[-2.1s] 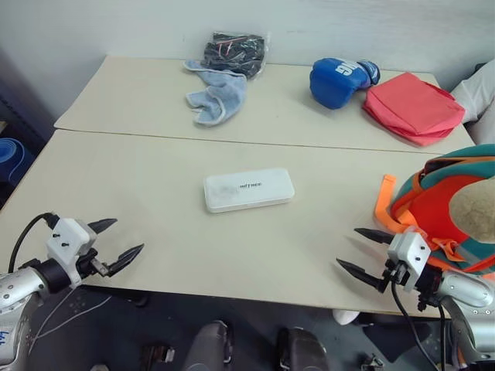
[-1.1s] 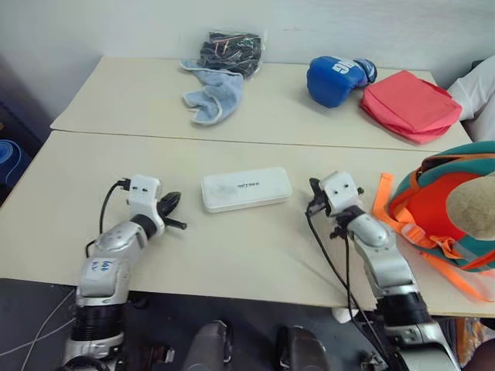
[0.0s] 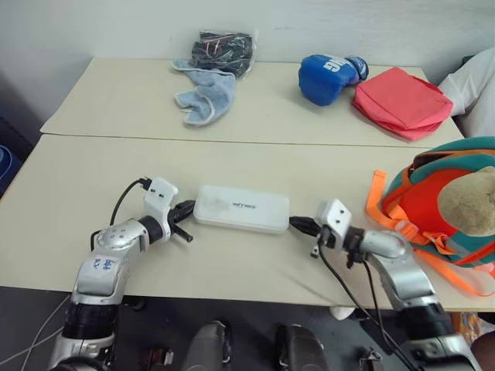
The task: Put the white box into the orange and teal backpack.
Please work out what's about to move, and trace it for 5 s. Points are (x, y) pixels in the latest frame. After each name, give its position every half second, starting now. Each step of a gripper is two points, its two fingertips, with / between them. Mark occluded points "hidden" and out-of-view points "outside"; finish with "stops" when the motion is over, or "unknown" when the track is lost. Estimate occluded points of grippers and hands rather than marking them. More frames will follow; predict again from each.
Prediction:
white box: (241, 209) (265, 235) (265, 235) (267, 235) (266, 235) (264, 235) (262, 235) (267, 229) (272, 220) (261, 210) (232, 193)
orange and teal backpack: (445, 205) (449, 208) (449, 209) (451, 209) (451, 209) (451, 209) (451, 209) (452, 210) (450, 208) (430, 198) (394, 184)
beige plush keychain: (470, 202) (473, 206) (474, 207) (475, 208) (476, 209) (476, 209) (476, 209) (477, 211) (475, 209) (438, 190) (361, 164)
left gripper: (195, 202)/(196, 204) (213, 236)/(213, 238) (220, 233)/(216, 237) (234, 225)/(224, 232) (242, 225)/(231, 232) (247, 227)/(236, 233) (251, 230)/(241, 233) (252, 227)/(244, 231) (250, 226)/(244, 229) (240, 217)/(235, 221) (217, 201)/(213, 205)
right gripper: (289, 221)/(290, 218) (316, 247)/(317, 245) (317, 240)/(318, 238) (314, 231)/(315, 229) (312, 232)/(313, 230) (311, 236)/(312, 233) (311, 240)/(312, 237) (339, 256)/(350, 246) (376, 272)/(401, 250) outside outside

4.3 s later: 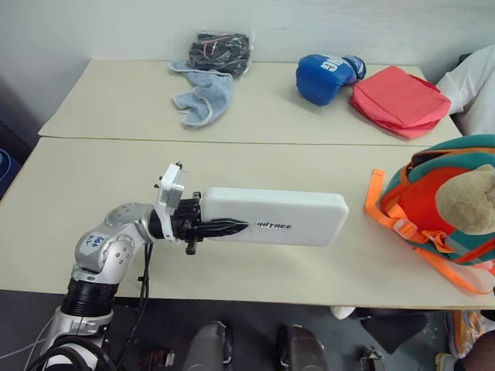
white box: (273, 217) (244, 200) (214, 183) (206, 166) (236, 155) (257, 175) hidden hidden hidden hidden hidden
orange and teal backpack: (445, 203) (408, 189) (372, 176) (343, 173) (350, 180) (352, 183) (348, 182) (343, 185) (338, 181) (337, 180) (333, 181)
beige plush keychain: (469, 201) (392, 174) (315, 148) (278, 154) (305, 174) (300, 189) (307, 186) (300, 197) (304, 191) (314, 190) (281, 155)
left gripper: (249, 224)/(244, 228) (226, 207)/(222, 212) (203, 191)/(200, 195) (196, 177)/(192, 181) (218, 171)/(213, 173) (256, 185)/(251, 183) (316, 174)/(314, 170) (240, 187)/(244, 148) (275, 209)/(279, 146) (303, 214)/(308, 165) (270, 174)/(270, 153)
right gripper: outside outside (270, 220)/(273, 216) (275, 234)/(278, 231) (302, 238)/(305, 235) (308, 238)/(310, 235) (306, 240)/(308, 237) (304, 240)/(306, 237) (297, 230)/(299, 226) stops

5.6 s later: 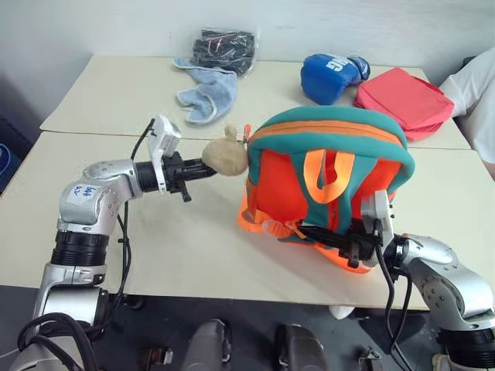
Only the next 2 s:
beige plush keychain: (226, 155) (236, 166) (235, 189) stops
left gripper: (227, 168)/(226, 162) (241, 184)/(240, 179) (234, 200)/(234, 196) (205, 226)/(199, 209) (169, 261)/(157, 229)
right gripper: (296, 227)/(299, 224) (295, 226)/(298, 223) (296, 227)/(299, 224) (333, 239)/(341, 223) (380, 254)/(393, 222)

